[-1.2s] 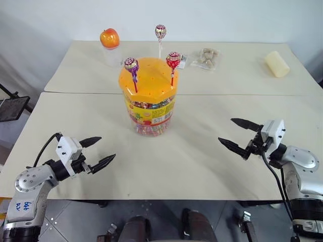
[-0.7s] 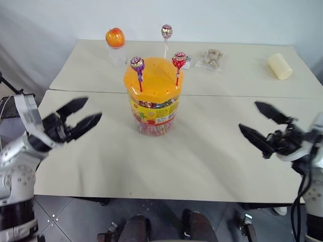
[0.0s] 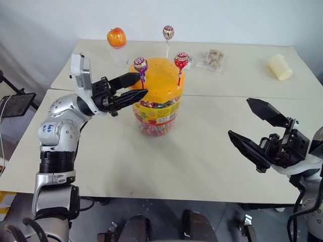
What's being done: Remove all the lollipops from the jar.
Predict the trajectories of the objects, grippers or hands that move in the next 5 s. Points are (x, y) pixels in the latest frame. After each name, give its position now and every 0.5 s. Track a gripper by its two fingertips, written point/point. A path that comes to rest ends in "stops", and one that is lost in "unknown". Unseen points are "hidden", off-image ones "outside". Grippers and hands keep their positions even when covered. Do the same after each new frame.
purple lollipop: (141, 70) (109, 41) (63, 122) (62, 150) (66, 156) (62, 159) (61, 160) (59, 161) (61, 160) (61, 159) (59, 161)
red lollipop: (181, 65) (177, 64) (177, 64) (177, 64) (173, 64) (171, 60) (202, 84) (254, 141) (252, 139) (254, 139) hidden
patterned lollipop with white stick: (168, 37) (161, 37) (161, 37) (160, 37) (155, 36) (149, 36) (147, 36) (145, 37) (148, 36) (147, 35) (151, 32)
left gripper: (140, 75)/(148, 90) (116, 52)/(120, 55) (68, 129)/(70, 129) (50, 128)/(62, 134) (62, 99)/(76, 113) (89, 81)/(99, 99) (100, 94)/(109, 117) (116, 116)/(122, 144) (94, 95)/(104, 115) (67, 74)/(80, 82) (75, 77)/(87, 86)
right gripper: (247, 99)/(228, 131) (233, 105)/(218, 140) (208, 136)/(209, 174) (207, 118)/(206, 150) (197, 85)/(188, 108) (174, 66)/(164, 77) (200, 93)/(197, 96) (258, 144)/(254, 148) (227, 100)/(218, 110) (168, 43)/(158, 53) (152, 36)/(141, 44)

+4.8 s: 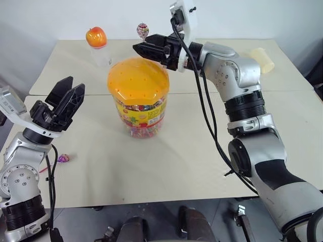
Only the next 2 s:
patterned lollipop with white stick: (143, 36) (173, 20) (210, 1) (240, 88) (252, 150)
left gripper: (72, 77)/(84, 84) (82, 80)/(94, 94) (95, 84)/(105, 106) (116, 115)/(122, 141) (121, 128)/(126, 153)
right gripper: (144, 38)/(133, 46) (174, 23)/(166, 29) (210, 3)/(208, 6) (245, 83)/(238, 91) (266, 123)/(254, 137)

